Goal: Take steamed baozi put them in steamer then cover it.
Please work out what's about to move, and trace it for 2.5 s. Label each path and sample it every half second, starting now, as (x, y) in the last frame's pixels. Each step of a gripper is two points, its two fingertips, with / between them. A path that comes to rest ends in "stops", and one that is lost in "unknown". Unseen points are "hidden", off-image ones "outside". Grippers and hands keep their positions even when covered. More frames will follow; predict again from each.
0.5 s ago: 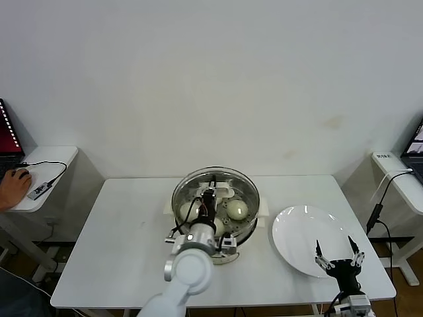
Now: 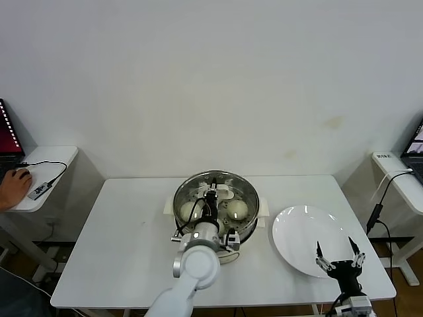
robot's left gripper: (215, 167)/(215, 168) (213, 168)/(213, 170) (213, 166)/(214, 173) (210, 164)/(212, 183) (173, 181)/(195, 201) (118, 219)/(151, 225)
robot's right gripper: (354, 227)/(323, 230) (352, 227)/(321, 230) (351, 227)/(320, 230) (349, 227)/(318, 231) (346, 227)/(316, 231) (336, 240)/(305, 246)

